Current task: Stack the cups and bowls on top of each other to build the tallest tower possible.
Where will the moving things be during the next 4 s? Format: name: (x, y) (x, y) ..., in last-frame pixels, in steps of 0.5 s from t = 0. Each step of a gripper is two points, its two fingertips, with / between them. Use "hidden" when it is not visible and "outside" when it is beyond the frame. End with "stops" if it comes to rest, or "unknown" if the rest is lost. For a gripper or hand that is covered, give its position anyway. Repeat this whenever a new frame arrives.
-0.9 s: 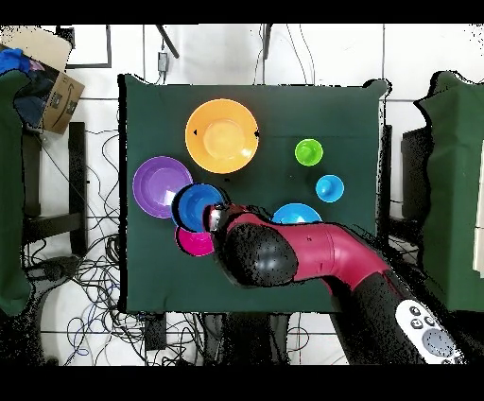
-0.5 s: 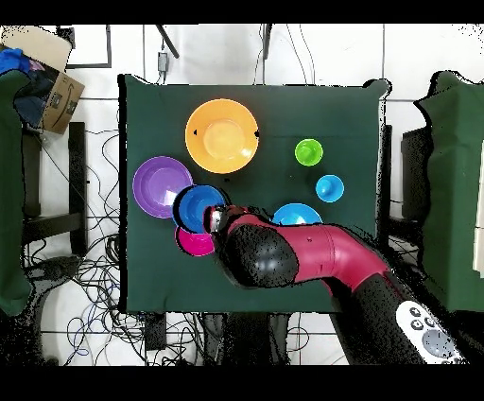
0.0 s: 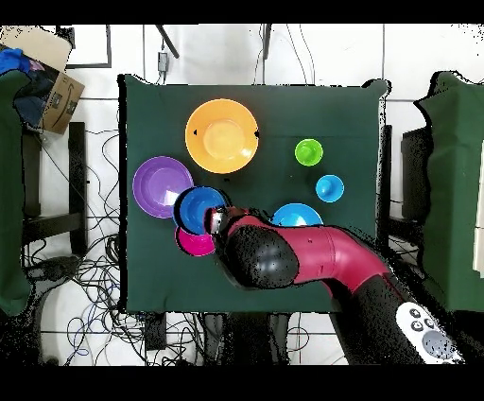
dark blue bowl: (202, 210) (198, 220) (194, 222) (195, 221) (200, 223) (201, 227) (196, 233) (197, 239) (198, 242)
gripper: (222, 205)/(222, 205) (221, 211)/(221, 211) (216, 218)/(216, 218) (212, 215)/(212, 215) (218, 216)/(218, 216) (220, 218)/(220, 218) (218, 226)/(218, 226) (213, 229)/(213, 229) (217, 236)/(217, 236)

